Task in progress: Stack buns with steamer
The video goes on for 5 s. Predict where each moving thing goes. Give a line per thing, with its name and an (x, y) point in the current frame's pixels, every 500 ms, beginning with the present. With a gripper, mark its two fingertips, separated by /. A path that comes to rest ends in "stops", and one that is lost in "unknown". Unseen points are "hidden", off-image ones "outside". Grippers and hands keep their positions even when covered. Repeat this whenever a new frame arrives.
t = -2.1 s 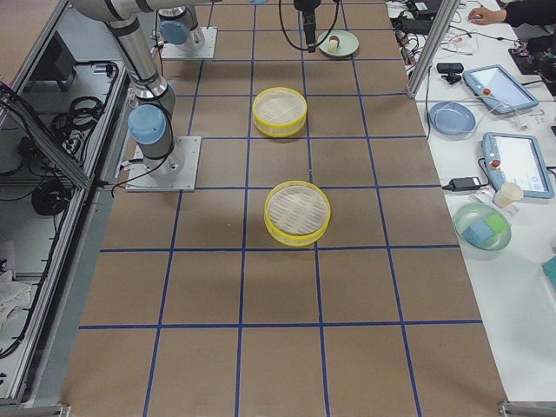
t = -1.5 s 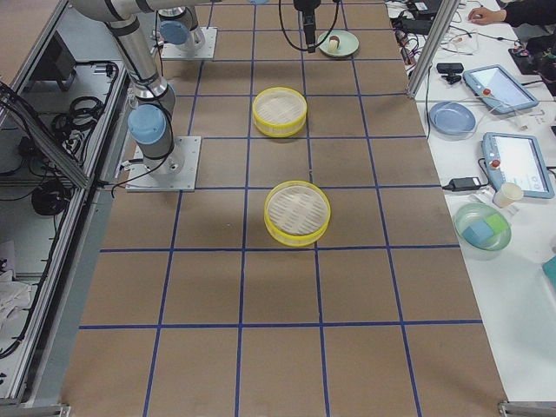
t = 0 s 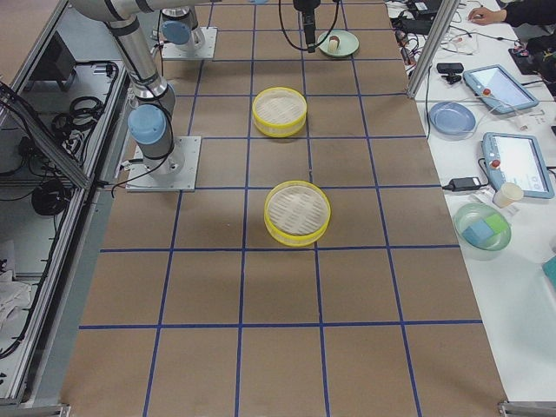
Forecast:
yellow steamer basket: (297, 213) (297, 213) (297, 213) (297, 213) (297, 213) (297, 213) (298, 208) (299, 203) (300, 198) (301, 181) (303, 161)
white bun: (333, 46) (333, 46) (333, 46) (333, 46) (333, 46) (333, 46) (328, 42) (323, 38) (318, 33) hidden hidden
robot's left gripper: outside (325, 13)/(327, 24) (329, 35)/(330, 45) (329, 43)/(331, 53) (331, 46)/(333, 56) (332, 50)/(332, 55) (333, 48)/(333, 49) (330, 37)/(330, 38) (318, 34)/(318, 35) (300, 61)/(300, 61) (289, 85)/(289, 86)
robot's right gripper: (311, 35)/(312, 53) (311, 36)/(313, 54) (322, 65)/(327, 83) (334, 139)/(346, 160) (328, 200)/(341, 223) (307, 223)/(315, 246) (304, 230)/(309, 246) (306, 238)/(307, 240) (309, 226)/(310, 228) (308, 209)/(308, 211) (310, 188)/(311, 190)

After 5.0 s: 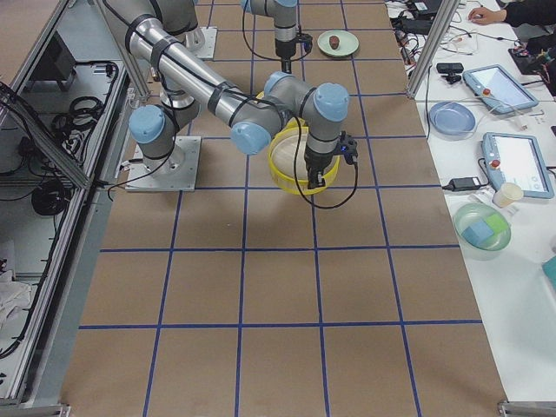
yellow steamer basket: (303, 161) (307, 143) (307, 125) (296, 111) (285, 96) (283, 96) (282, 99) (281, 100) stops
brown bun: (334, 41) (334, 41) (334, 41) (334, 41) (334, 41) (334, 41) (334, 41) (335, 37) (337, 31) (339, 25) (338, 12)
robot's left gripper: (289, 85)/(289, 86) (286, 84)/(287, 92) (299, 61)/(300, 71) (316, 32)/(318, 41) (323, 32)/(323, 41) (335, 32)/(335, 42) (333, 41)/(333, 51) (332, 48)/(332, 52) (333, 45)/(333, 46) (335, 33)/(335, 34) (334, 18)/(334, 18)
robot's right gripper: (311, 188)/(311, 190) (312, 175)/(312, 177) (312, 143)/(312, 145) (296, 112)/(295, 113) (285, 108)/(285, 109) (287, 111)/(287, 113) (286, 116)/(286, 117) (285, 116)/(285, 118) (282, 118)/(282, 119) (281, 118)/(282, 119) (285, 108)/(288, 120)

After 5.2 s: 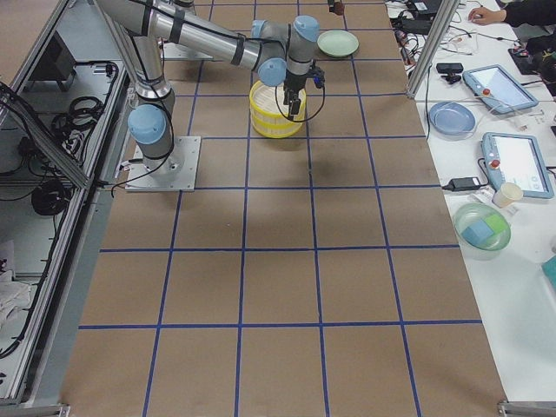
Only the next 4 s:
brown bun: (338, 8) hidden hidden (286, 72) (279, 77) (272, 83) stops
robot's left gripper: (333, 14)/(333, 15) (316, 21)/(316, 22) (294, 50)/(294, 51) (279, 75)/(279, 76) (271, 78)/(273, 86) (286, 58)/(287, 69) (304, 17)/(306, 27) outside outside
robot's right gripper: (289, 100)/(293, 115) (301, 64)/(306, 80) (301, 37)/(304, 54) (298, 33)/(299, 51) stops

